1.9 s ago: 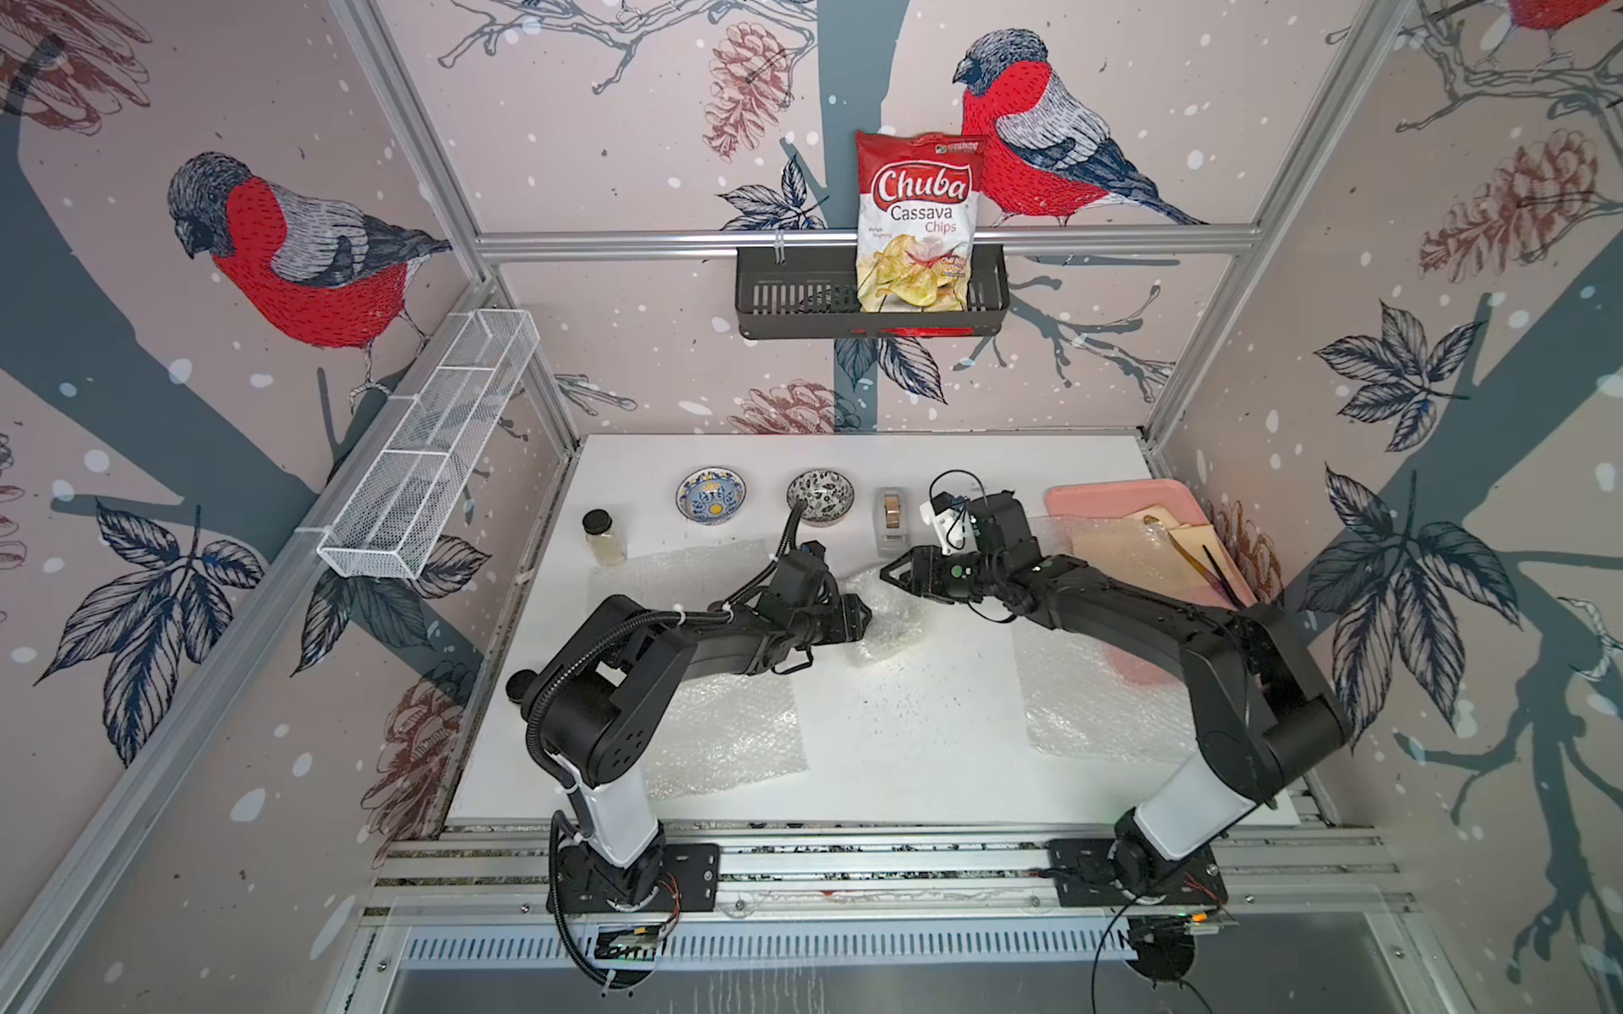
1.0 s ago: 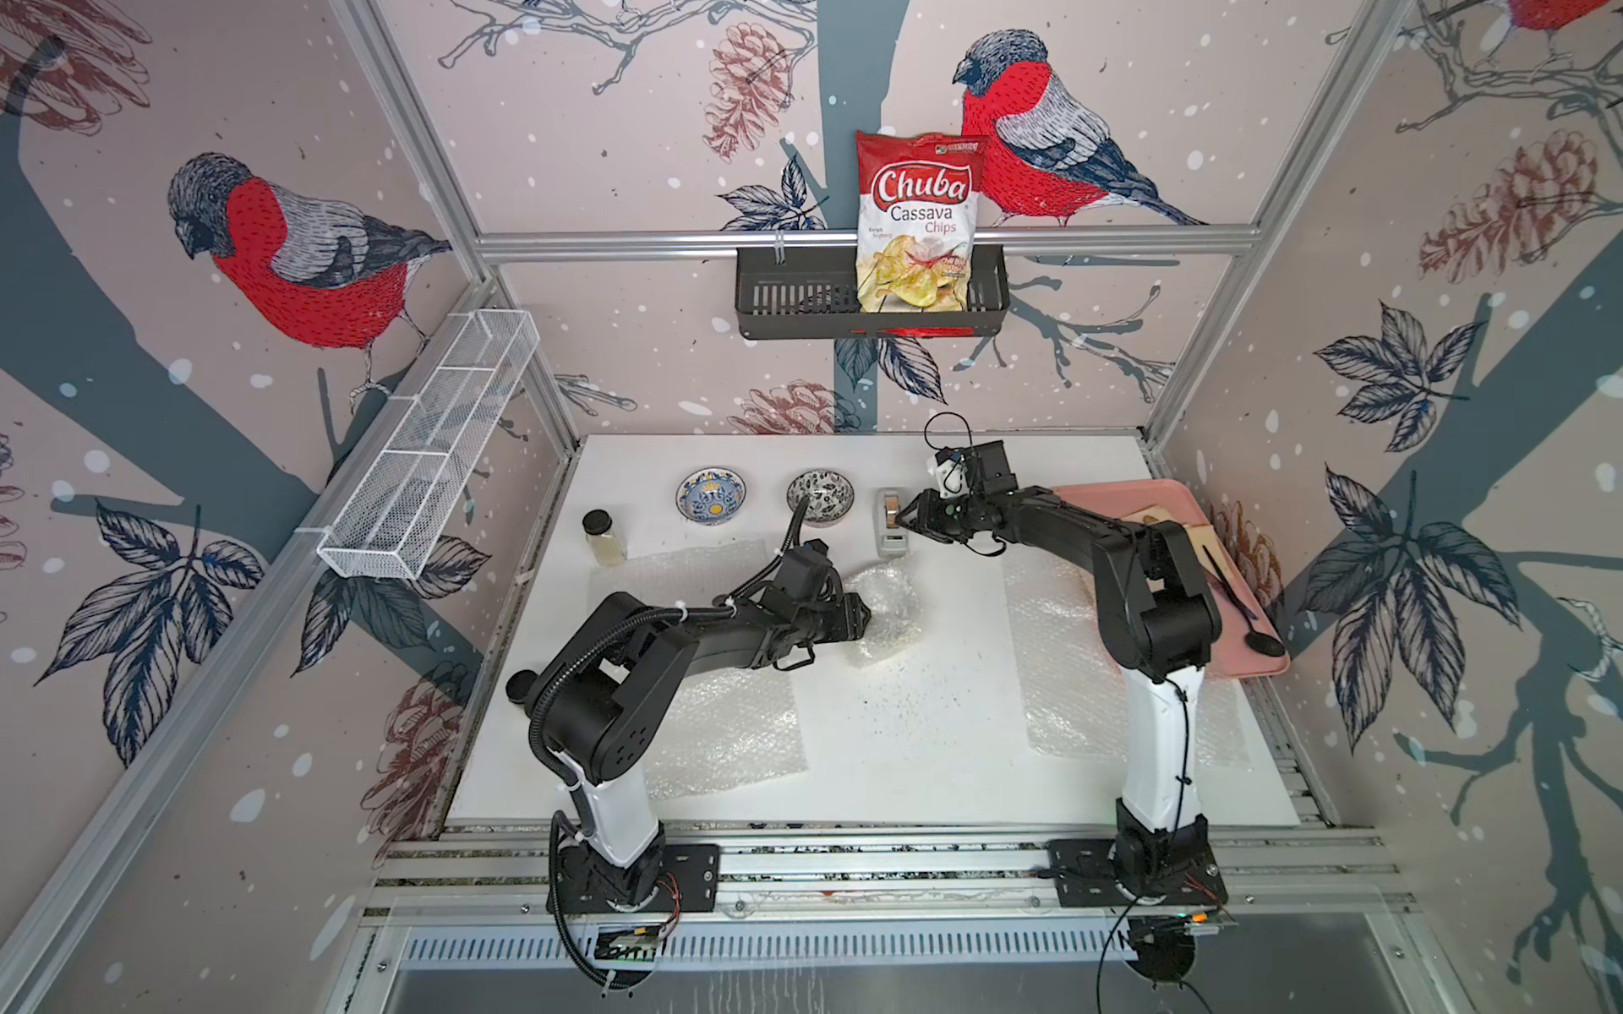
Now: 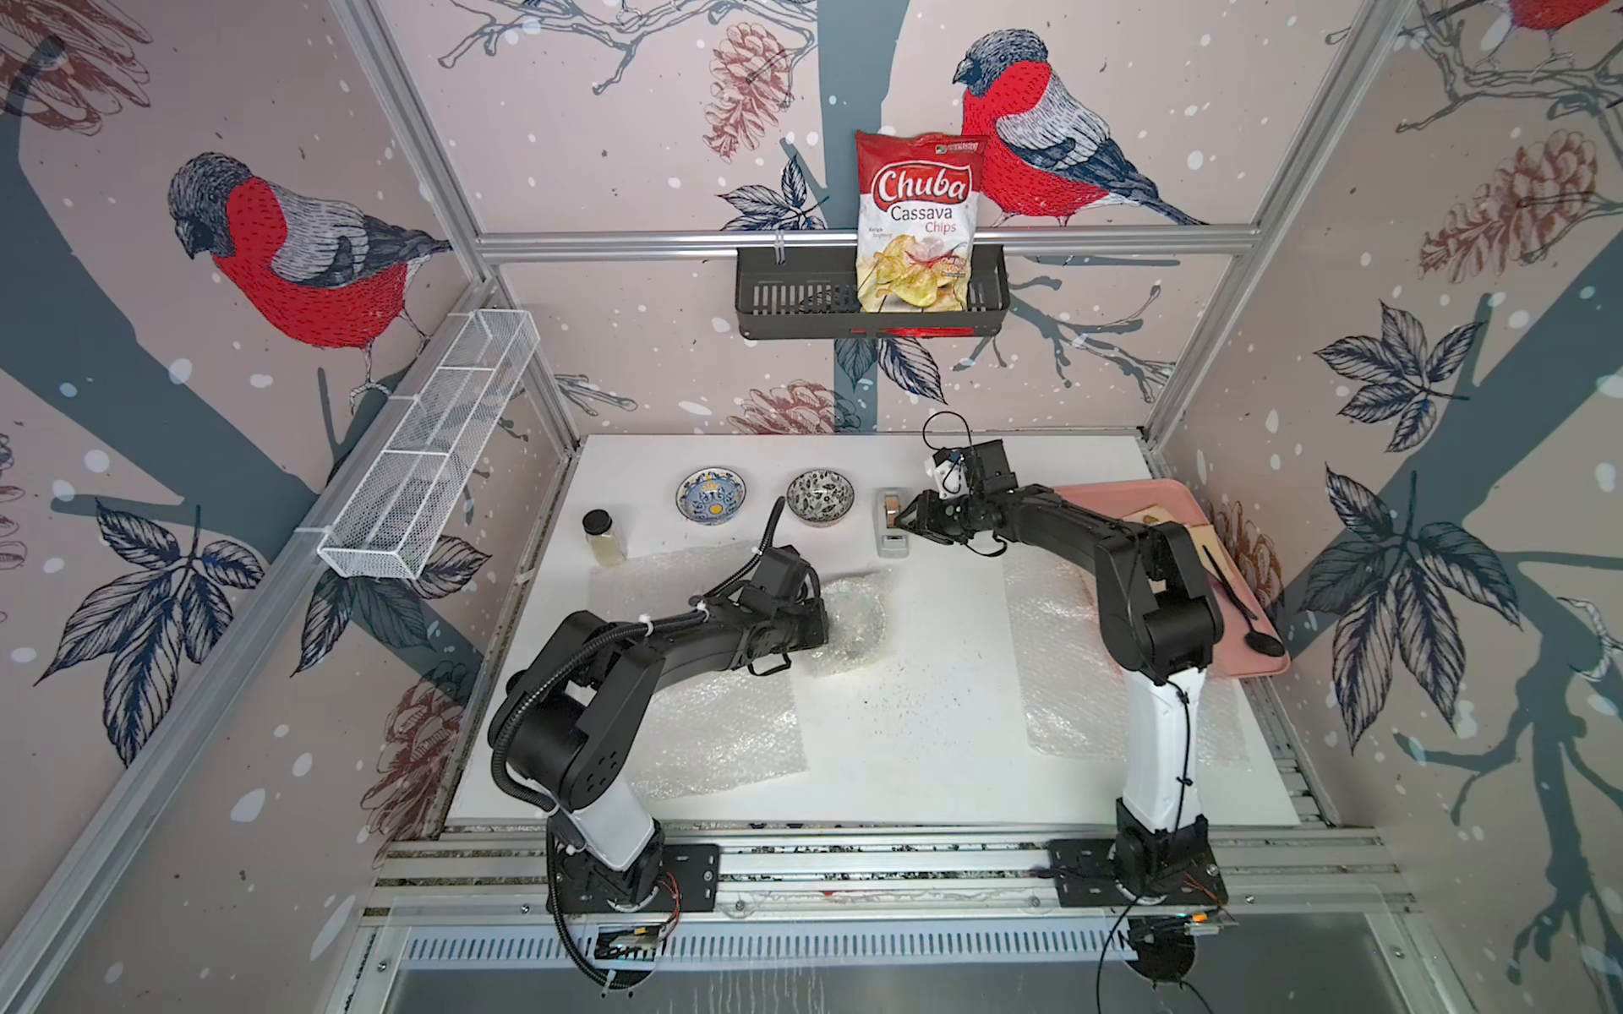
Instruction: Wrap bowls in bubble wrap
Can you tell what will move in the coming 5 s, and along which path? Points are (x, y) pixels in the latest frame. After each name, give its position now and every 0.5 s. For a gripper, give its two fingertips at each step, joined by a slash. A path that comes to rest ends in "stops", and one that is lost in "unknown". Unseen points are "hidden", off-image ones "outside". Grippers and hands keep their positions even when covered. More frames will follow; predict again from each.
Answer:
robot's right gripper: (894, 522)/(905, 526) (883, 525)/(892, 529) (887, 527)/(889, 528) (889, 528)/(889, 528) (892, 541)/(892, 542) (894, 573)/(894, 573) (900, 579)/(900, 579) (917, 588)/(917, 588) (878, 605)/(878, 605) (869, 649)/(869, 649) (875, 650)/(875, 650)

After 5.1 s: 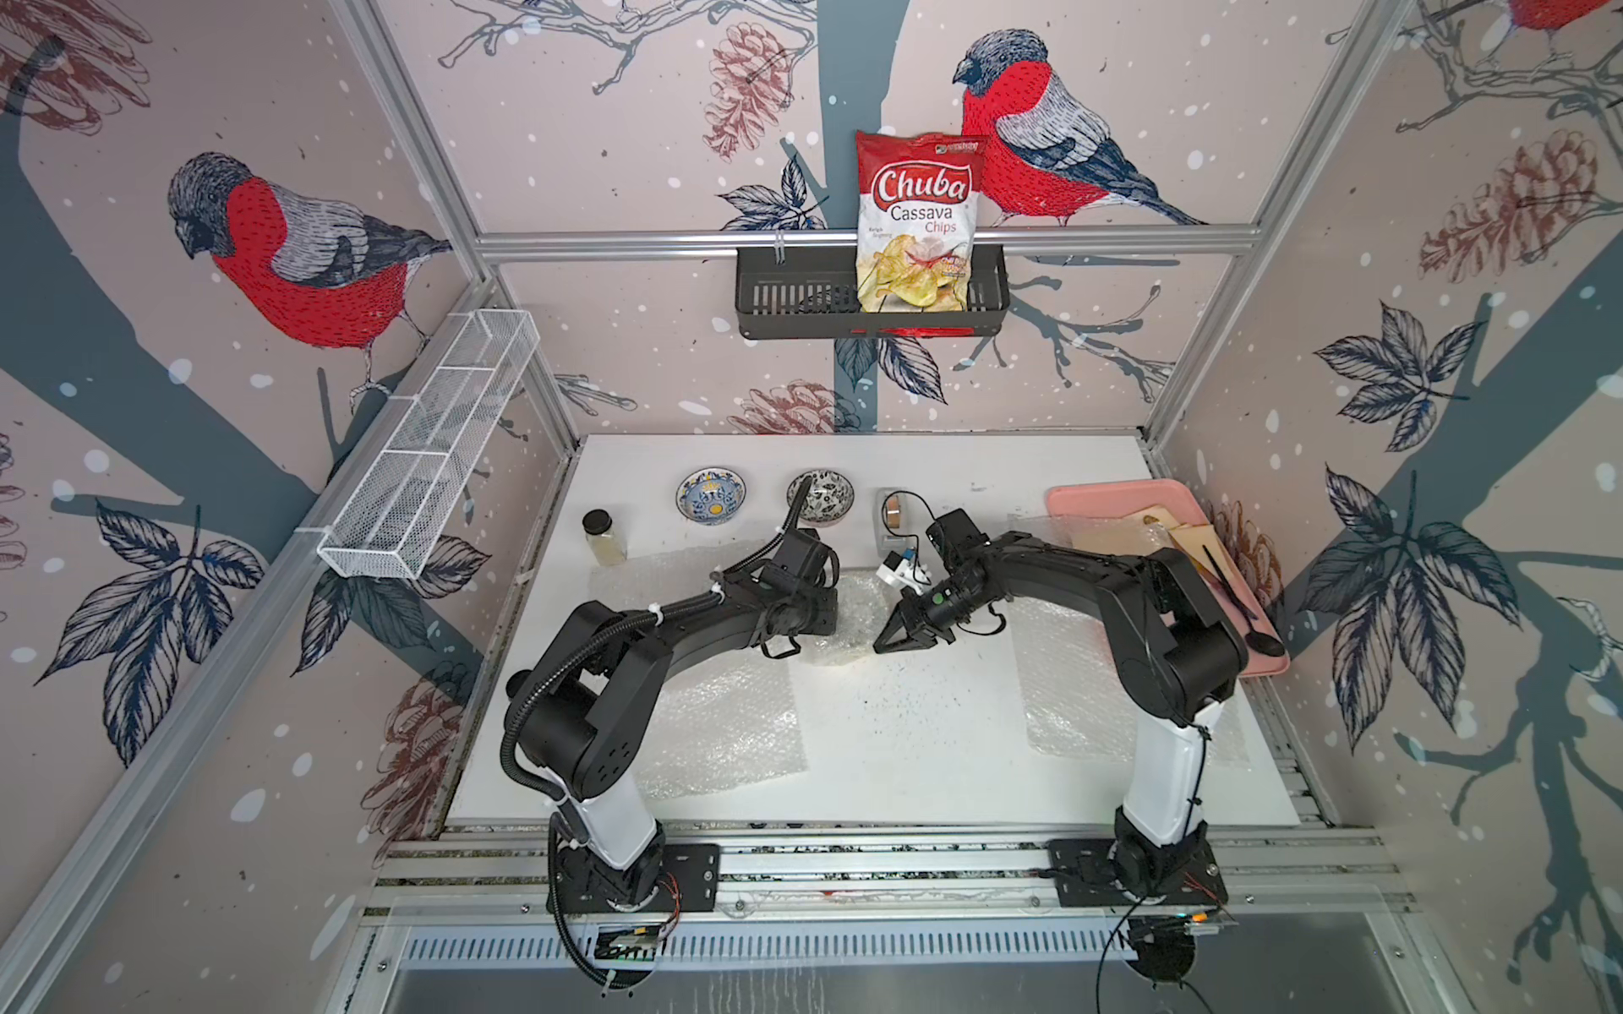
robot's left gripper: (810, 611)/(834, 612) (811, 591)/(836, 593) (843, 589)/(852, 591) (881, 620)/(882, 621) (872, 613)/(874, 613) (861, 617)/(862, 617) (861, 619)/(862, 619) (861, 620)/(863, 620) (864, 619)/(865, 619) (870, 616)/(871, 617) (868, 590)/(872, 591)
robot's right gripper: (875, 649)/(875, 649) (876, 643)/(876, 643) (875, 640)/(875, 640) (876, 639)/(876, 639) (876, 639)/(876, 639) (878, 636)/(878, 636) (884, 642)/(887, 644) (877, 633)/(883, 636) (876, 627)/(880, 629) (892, 605)/(902, 613) (883, 618)/(900, 627)

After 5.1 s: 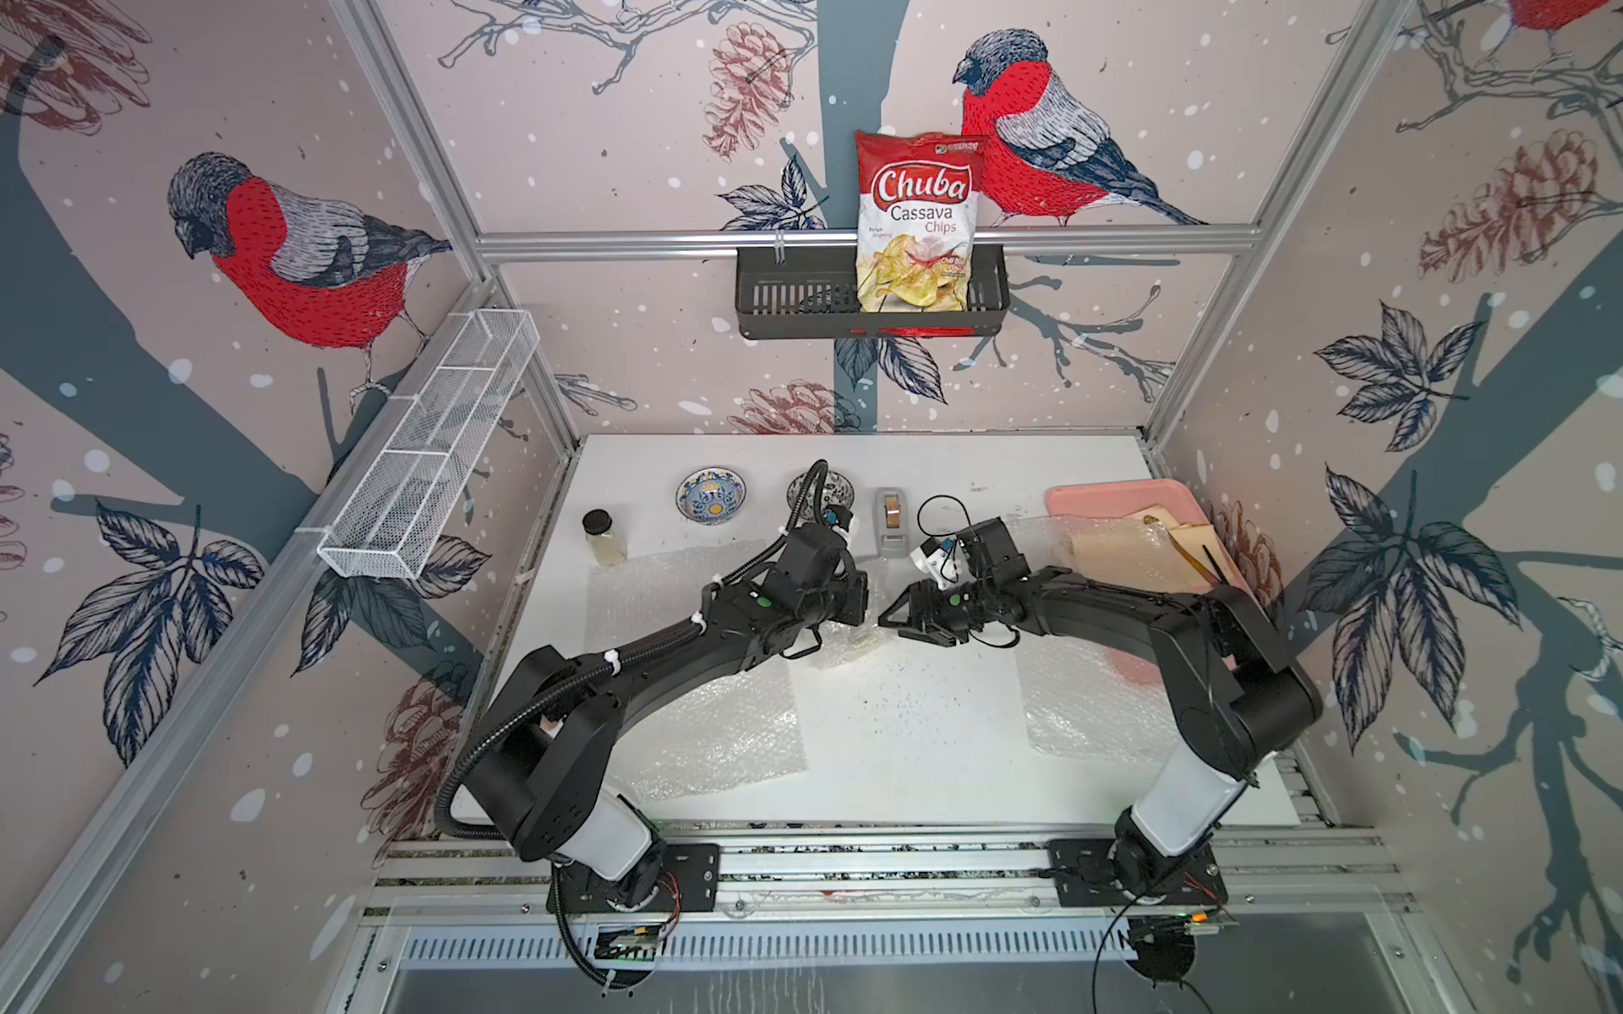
bubble-wrapped white bowl: (844, 616) (844, 616) (846, 612) (878, 575) (971, 483) (992, 455) stops
clear bubble wrap sheet: (1113, 634) (1113, 634) (1113, 634) (1113, 634) (1113, 634) (1113, 634) (1113, 634) (1113, 634) (1106, 635) (1070, 644) (1015, 659)
robot's left gripper: (858, 582)/(865, 583) (789, 586)/(797, 585) (797, 602)/(805, 601) (784, 600)/(792, 599) (781, 604)/(789, 603) (778, 611)/(787, 609) stops
robot's right gripper: (880, 622)/(897, 631) (870, 620)/(887, 631) (870, 621)/(878, 626) (893, 602)/(895, 603) (1013, 481)/(1015, 482) (1009, 458)/(1012, 461) (998, 452)/(1014, 471) (1019, 470)/(1043, 489) (1002, 615)/(1033, 625) (977, 634)/(984, 635) (895, 672)/(901, 672)

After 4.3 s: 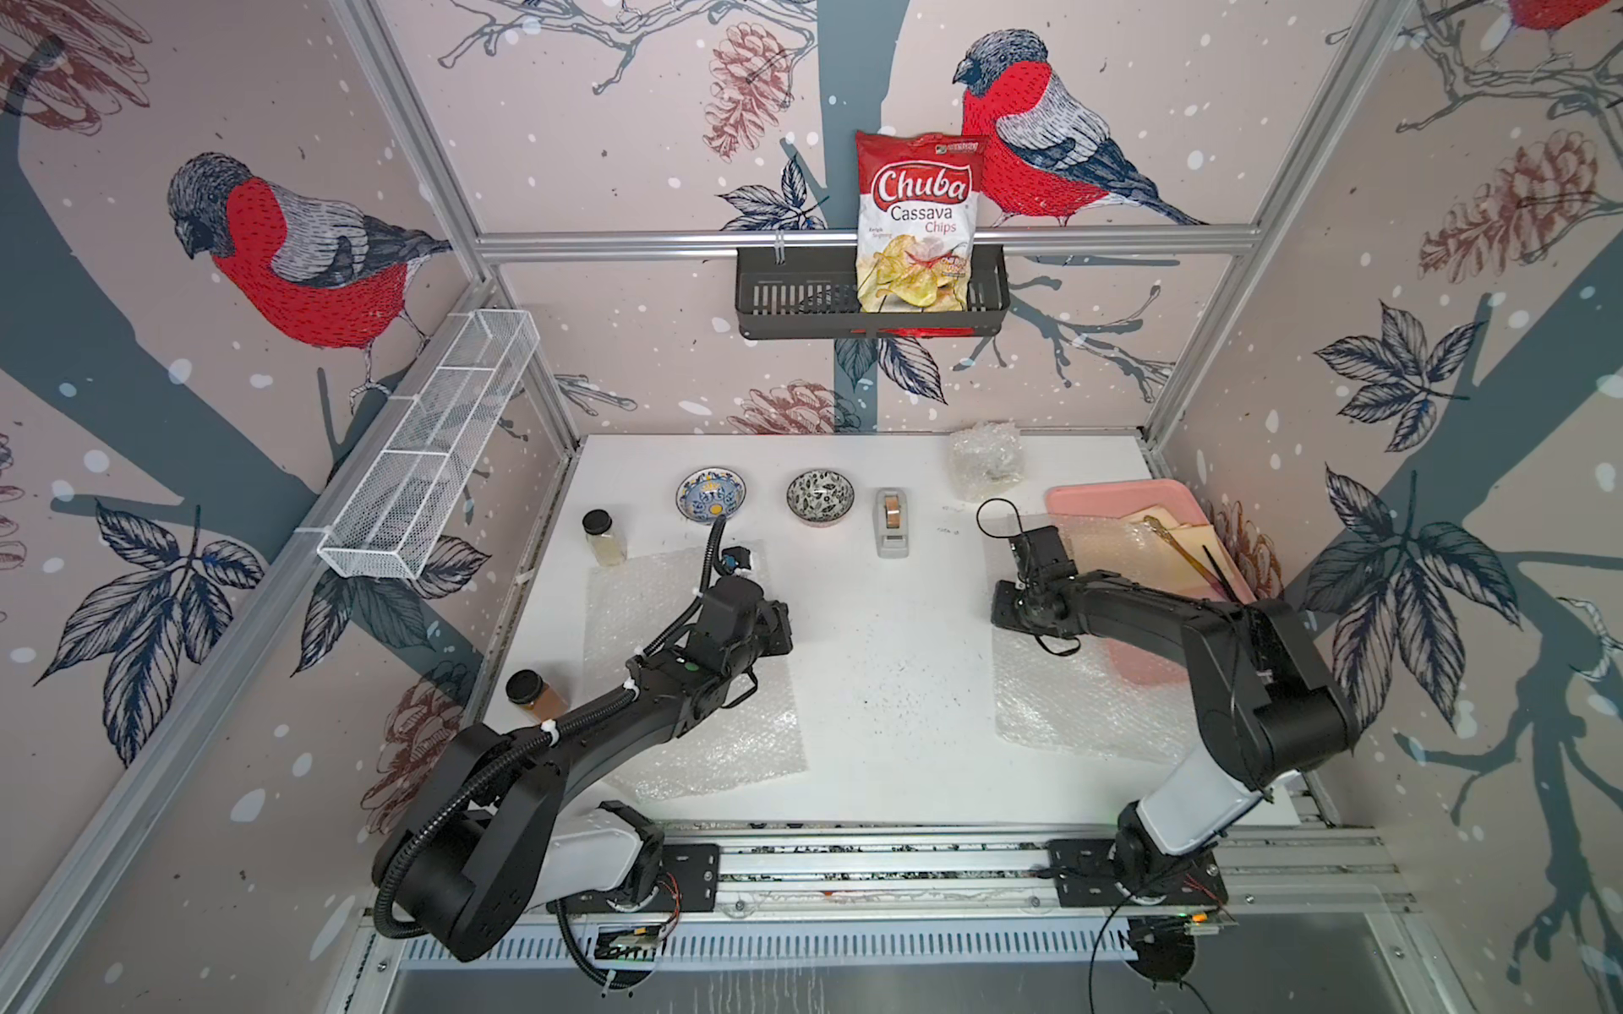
clear bubble wrap sheet: (1096, 636) (1041, 652) (986, 667) (954, 677) stops
black-and-white patterned bowl: (819, 494) (819, 494) (819, 494) (819, 494) (819, 494) (825, 500) (855, 524) (938, 616) (948, 639) stops
robot's left gripper: (776, 610)/(786, 608) (770, 617)/(780, 615) (770, 610)/(780, 609) (776, 566)/(796, 561) (783, 516)/(804, 507) (801, 510)/(803, 509) (812, 515)/(815, 515) (905, 607)/(908, 607) (915, 631)/(919, 631) (904, 618)/(925, 620) (864, 625)/(885, 626)
robot's right gripper: (1002, 618)/(1011, 620) (938, 665)/(945, 666) (870, 666)/(877, 667) (863, 624)/(877, 627) (947, 611)/(962, 616) (983, 621)/(998, 627) (1026, 620)/(1039, 629) (1038, 613)/(1051, 622) (1030, 600)/(1044, 610) (1006, 559)/(1031, 573) (980, 540)/(998, 546)

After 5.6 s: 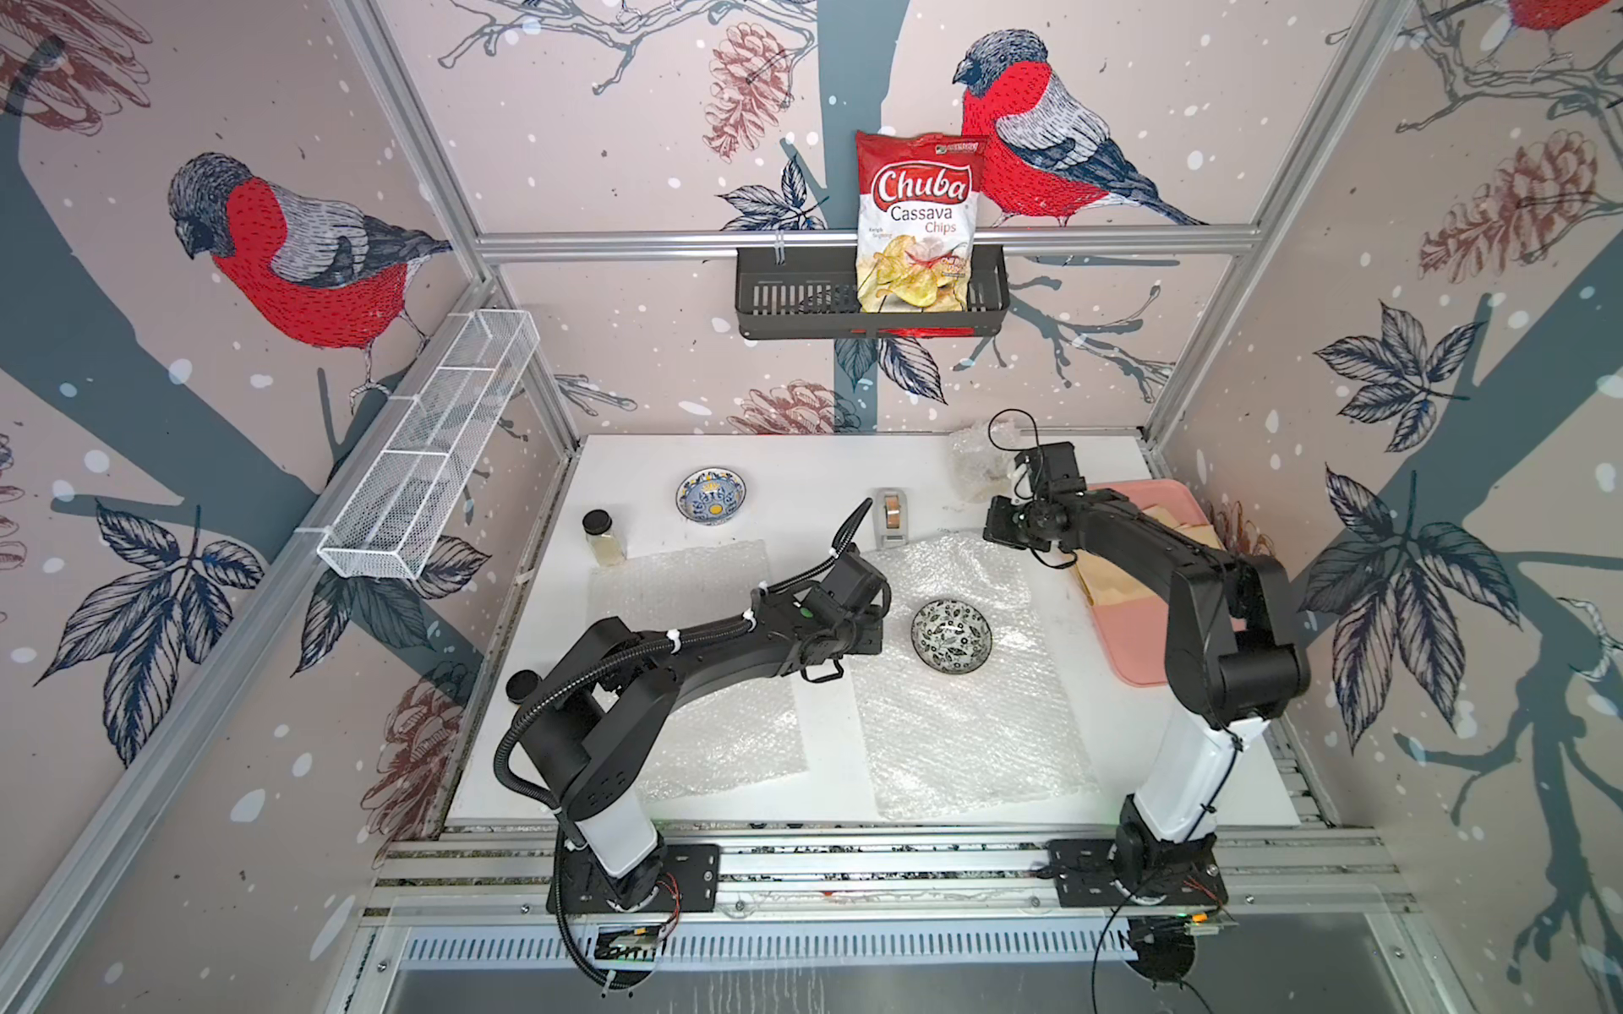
robot's left gripper: (855, 626)/(875, 626) (865, 614)/(885, 615) (893, 623)/(914, 625) (903, 632)/(923, 634) (902, 632)/(922, 634) (903, 630)/(922, 632) (895, 621)/(915, 623) (836, 588)/(858, 584) (830, 556)/(862, 545) (861, 557)/(862, 556) (909, 576)/(910, 576)
robot's right gripper: (987, 529)/(987, 529) (959, 583)/(959, 583) (940, 644)/(940, 644) (927, 640)/(945, 643) (960, 590)/(986, 596) (965, 616)/(994, 619) (967, 625)/(978, 625) (970, 624)/(975, 625) stops

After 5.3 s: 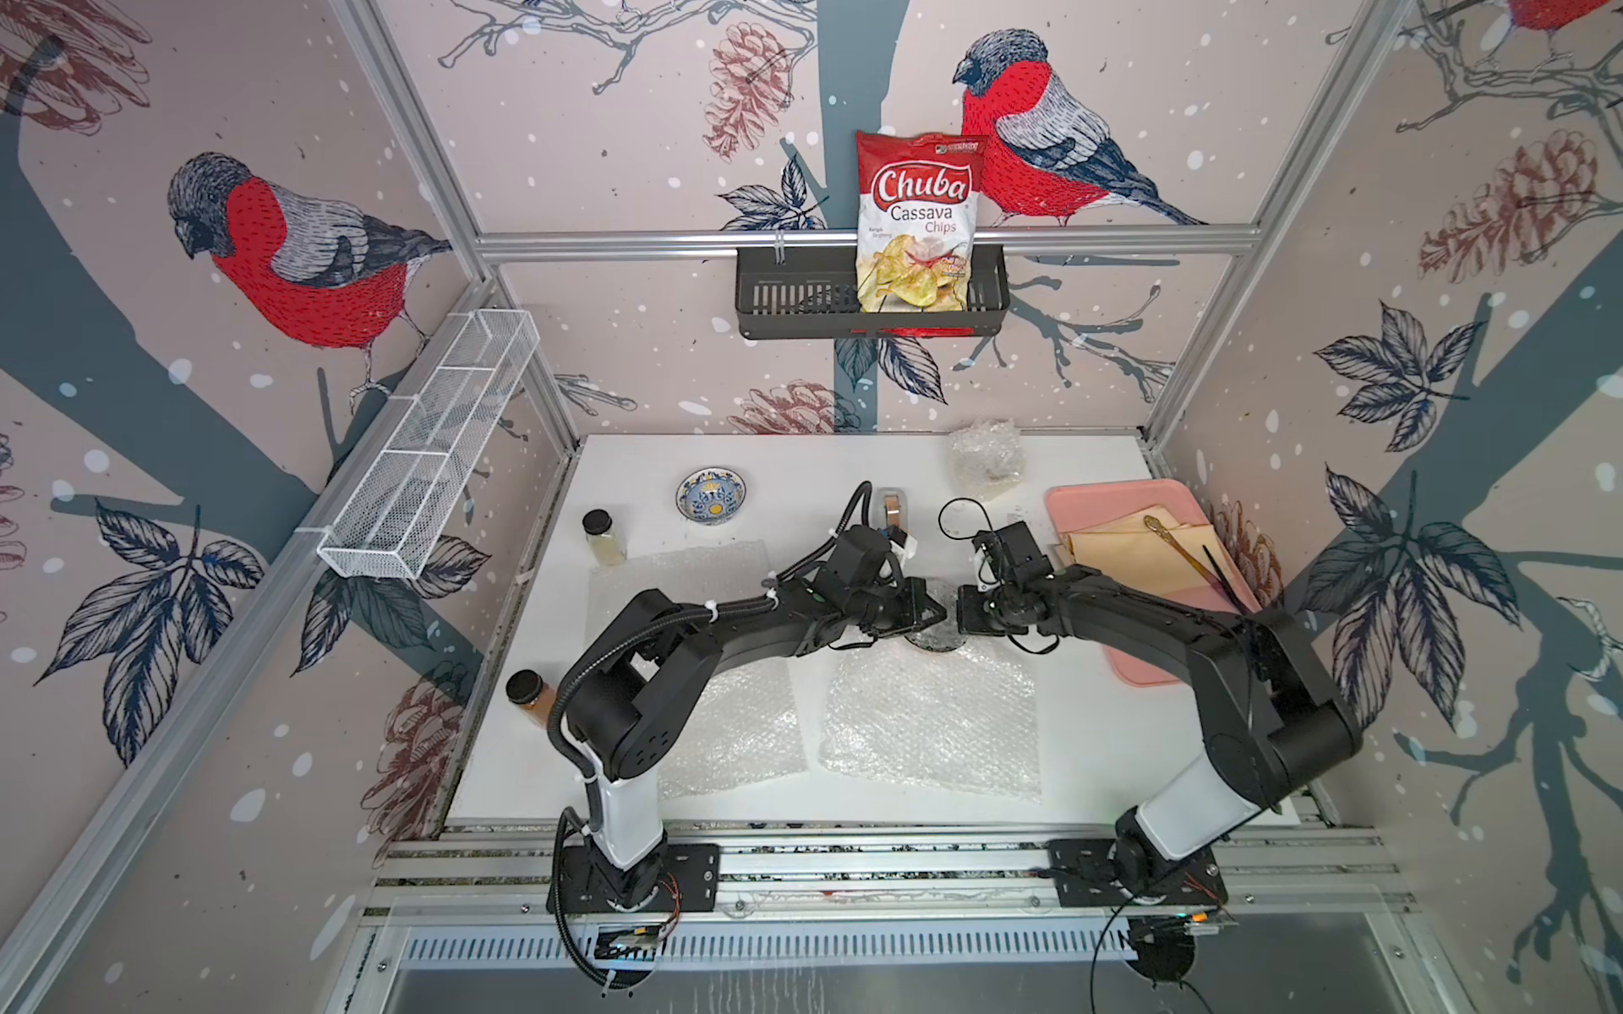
robot's left gripper: (945, 615)/(946, 615) (944, 636)/(945, 636) (935, 635)/(936, 635) (932, 636)/(933, 636) (930, 628)/(933, 627) (914, 602)/(926, 601) (843, 603)/(866, 598) (876, 573)/(900, 572) (912, 584)/(925, 585) (916, 589)/(930, 592) (921, 592)/(936, 596)
robot's right gripper: (958, 618)/(961, 618) (949, 616)/(960, 617) (933, 595)/(966, 600) (914, 605)/(944, 610) (923, 612)/(933, 613) (946, 613)/(953, 615) (964, 611)/(972, 613) (964, 611)/(972, 612) (960, 610)/(970, 613) (956, 601)/(983, 608) (956, 581)/(990, 595)

